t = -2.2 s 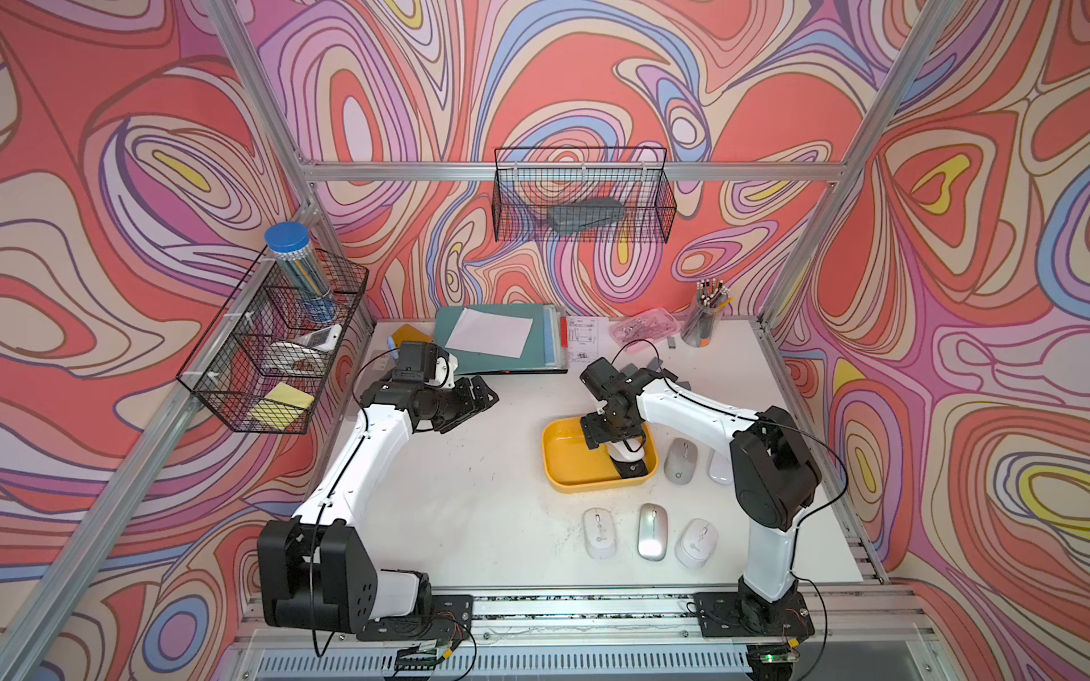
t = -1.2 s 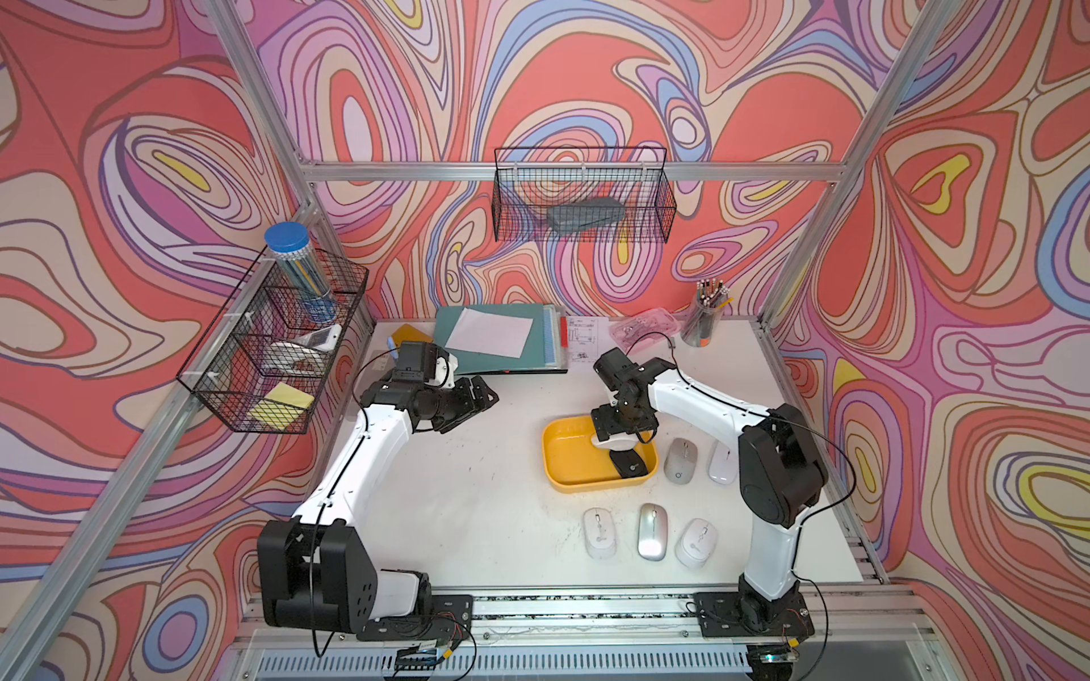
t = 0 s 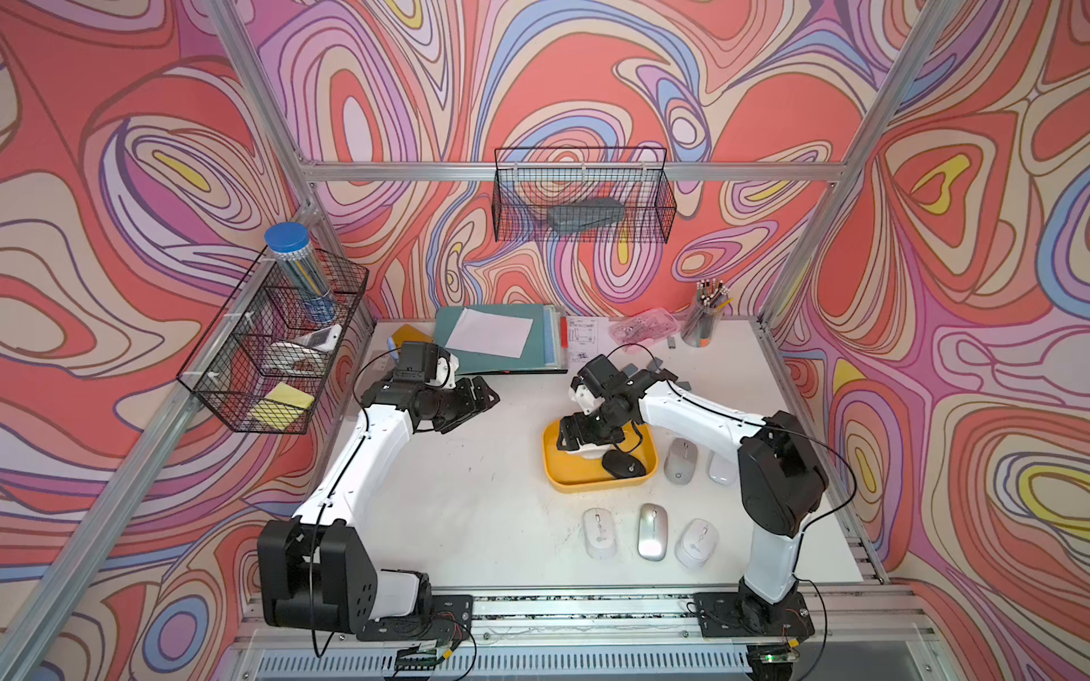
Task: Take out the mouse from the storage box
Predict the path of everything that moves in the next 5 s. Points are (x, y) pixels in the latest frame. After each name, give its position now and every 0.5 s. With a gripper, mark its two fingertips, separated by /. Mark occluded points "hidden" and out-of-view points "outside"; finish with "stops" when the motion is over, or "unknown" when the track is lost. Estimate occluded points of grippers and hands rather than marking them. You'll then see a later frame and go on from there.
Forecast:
white mouse: (593, 448) (578, 455) (567, 468) (560, 475) (560, 475) (560, 475) (559, 475) (555, 473) (555, 467) (559, 447) (595, 413)
right gripper: (567, 449)/(606, 443) (573, 447)/(608, 443) (566, 457)/(598, 458) (567, 466)/(595, 469) (572, 472)/(592, 478) (567, 476)/(581, 489) (565, 476)/(572, 493) (559, 470)/(563, 492) (558, 464)/(559, 485) (564, 446)/(562, 466) (597, 420)/(600, 429)

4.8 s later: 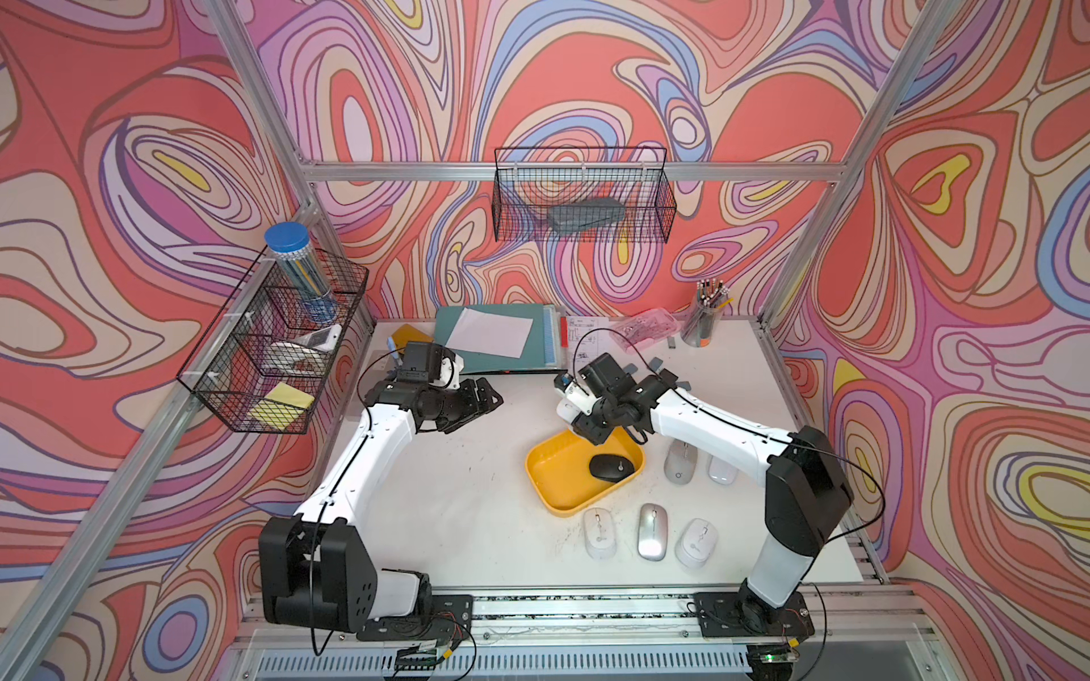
white mouse: (576, 414) (624, 411) (648, 416) stops
black mouse: (611, 466) (611, 466) (611, 466) (611, 466) (611, 466) (611, 467) (610, 468) (615, 466) (591, 449) stops
right gripper: (581, 419)/(577, 434) (621, 421)/(633, 421) (641, 426)/(661, 419) (640, 433)/(666, 426) (637, 431)/(668, 427) (586, 467)/(610, 480) (586, 471)/(605, 486) (593, 465)/(613, 480) (576, 446)/(598, 461) (571, 449)/(588, 463) (569, 450)/(586, 466)

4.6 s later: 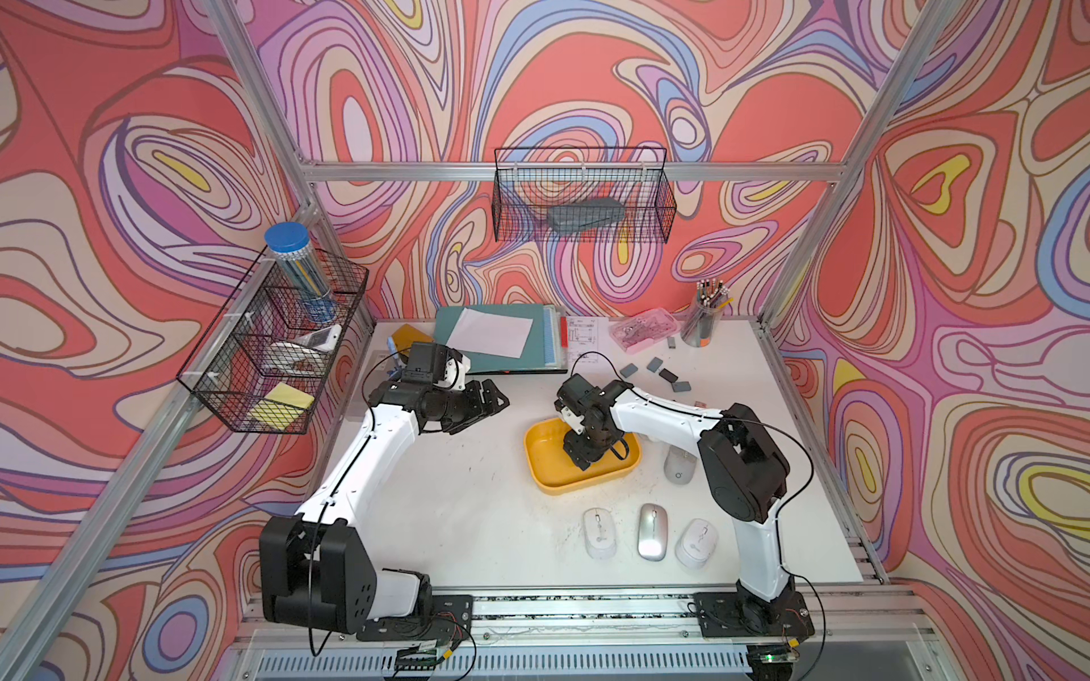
black mouse: (586, 448) (584, 449) (583, 449) (594, 437) (665, 399) (720, 399) (727, 410) (727, 410) (727, 410) (727, 410) hidden
left gripper: (509, 402)/(496, 386) (510, 402)/(496, 386) (511, 402)/(496, 386) (511, 402)/(496, 386) (512, 402)/(497, 386) (513, 402)/(497, 386) (514, 403)/(498, 386) (505, 400)/(495, 381) (484, 422)/(470, 411) (467, 435)/(440, 434) (460, 420)/(420, 420)
right gripper: (571, 451)/(588, 466) (568, 450)/(585, 465) (568, 448)/(586, 464) (581, 434)/(597, 451) (652, 401)/(672, 413) (706, 401)/(733, 409) (709, 408)/(748, 419) (709, 375)/(735, 369) (695, 387)/(702, 369) (682, 414)/(695, 402) (688, 407)/(720, 410)

